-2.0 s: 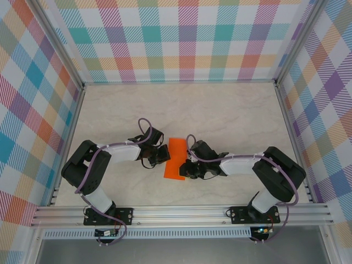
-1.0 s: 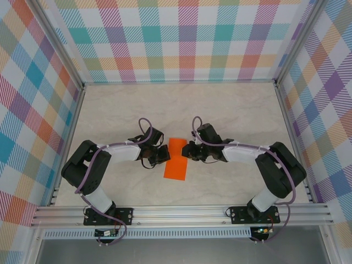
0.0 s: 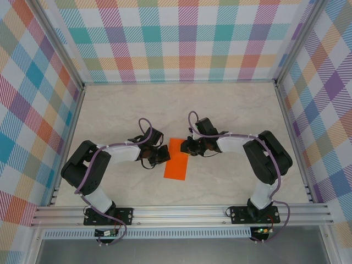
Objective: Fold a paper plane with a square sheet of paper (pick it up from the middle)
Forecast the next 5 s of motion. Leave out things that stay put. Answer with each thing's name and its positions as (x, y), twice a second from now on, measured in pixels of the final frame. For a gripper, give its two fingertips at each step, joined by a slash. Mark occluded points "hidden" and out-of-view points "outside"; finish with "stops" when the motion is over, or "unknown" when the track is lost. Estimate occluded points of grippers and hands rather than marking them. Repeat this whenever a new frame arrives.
robot's left gripper: (168, 160)/(168, 160) (168, 160)/(168, 160) (168, 160)/(168, 160) (168, 160)/(168, 160) (168, 160)/(168, 160) (168, 160)/(168, 160) (167, 161)/(167, 161) (164, 164)/(164, 164) (153, 161)/(158, 157) (155, 161)/(161, 156) (155, 162)/(161, 157)
robot's right gripper: (180, 151)/(182, 152) (182, 153)/(184, 154) (180, 146)/(182, 147) (181, 146)/(183, 147) (183, 143)/(186, 144) (183, 140)/(185, 142) (182, 141)/(184, 143) (181, 137)/(189, 139) (191, 158)/(199, 161) (179, 161)/(185, 164) (177, 163)/(183, 165)

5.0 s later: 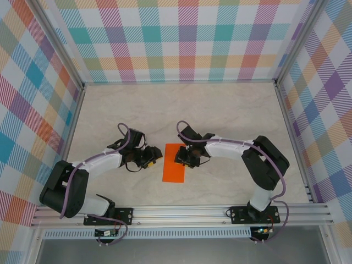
robot's left gripper: (155, 161)/(161, 157) (156, 163)/(162, 158) (158, 166)/(164, 161) (159, 166)/(165, 162) (160, 167)/(166, 163) (162, 167)/(168, 163) (163, 168)/(169, 165) (168, 167)/(173, 164) (161, 164)/(167, 161) (159, 169)/(165, 166) (158, 172)/(164, 169)
robot's right gripper: (177, 162)/(183, 165) (179, 165)/(185, 167) (181, 166)/(185, 167) (179, 163)/(184, 165) (180, 165)/(185, 167) (181, 166)/(185, 167) (181, 166)/(185, 167) (181, 166)/(185, 167) (179, 164)/(184, 166) (179, 169)/(184, 171) (179, 174)/(184, 175)

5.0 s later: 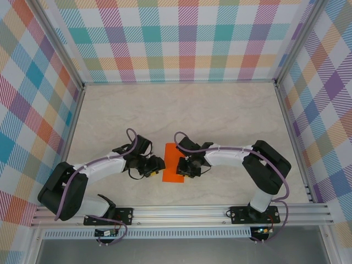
robot's left gripper: (158, 172)/(164, 169) (160, 176)/(166, 173) (161, 176)/(166, 174) (161, 176)/(167, 174) (162, 177)/(167, 175) (169, 175)/(173, 173) (161, 170)/(167, 167) (160, 164)/(166, 161) (161, 165)/(167, 162) (163, 165)/(169, 162) (161, 169)/(168, 165)
robot's right gripper: (179, 174)/(184, 175) (180, 174)/(184, 175) (180, 174)/(184, 176) (180, 174)/(184, 176) (180, 174)/(184, 176) (180, 174)/(184, 176) (179, 171)/(185, 172) (179, 156)/(184, 158) (180, 157)/(185, 159) stops

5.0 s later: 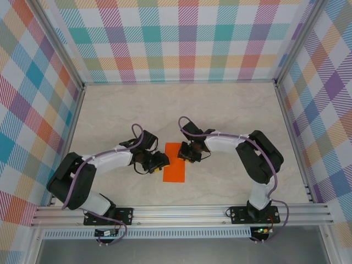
robot's left gripper: (161, 169)/(168, 165) (161, 176)/(168, 172) (163, 177)/(170, 173) (164, 177)/(171, 174) (167, 175)/(174, 172) (168, 173)/(175, 169) (170, 164)/(177, 160) (170, 160)/(177, 157) (171, 162)/(172, 161) stops
robot's right gripper: (180, 158)/(184, 160) (180, 158)/(184, 160) (180, 158)/(184, 160) (180, 158)/(184, 160) (180, 158)/(184, 160) (180, 158)/(184, 160) (180, 158)/(184, 160) (180, 158)/(184, 160) (183, 159)/(192, 162) (164, 174)/(178, 171) (164, 177)/(175, 173)

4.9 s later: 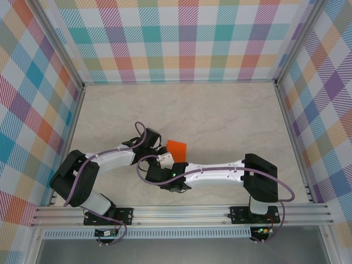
robot's left gripper: (170, 162)/(171, 161) (170, 162)/(171, 162) (170, 162)/(171, 161) (153, 162)/(161, 157) (158, 171)/(163, 168) (166, 175)/(169, 174) (161, 177)/(163, 176) stops
robot's right gripper: (163, 178)/(175, 173) (168, 176)/(174, 174) (170, 175)/(172, 174) (175, 174)/(176, 174) (177, 171)/(178, 171) (178, 172)/(179, 172) (179, 171)/(181, 171) stops

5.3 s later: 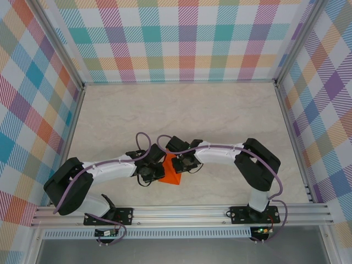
robot's left gripper: (159, 177)/(161, 176) (159, 177)/(161, 176) (160, 163)/(160, 163) (167, 161)/(167, 161) (169, 162)/(169, 162) (170, 164)/(170, 164) stops
robot's right gripper: (179, 169)/(181, 168) (179, 169)/(181, 168) (179, 169)/(181, 168) (179, 169)/(181, 168) (179, 169)/(181, 169) (179, 169)/(181, 169) (179, 169)/(181, 169) (177, 168)/(183, 167) (176, 170)/(177, 170) (170, 176)/(171, 176) (173, 179)/(174, 179)

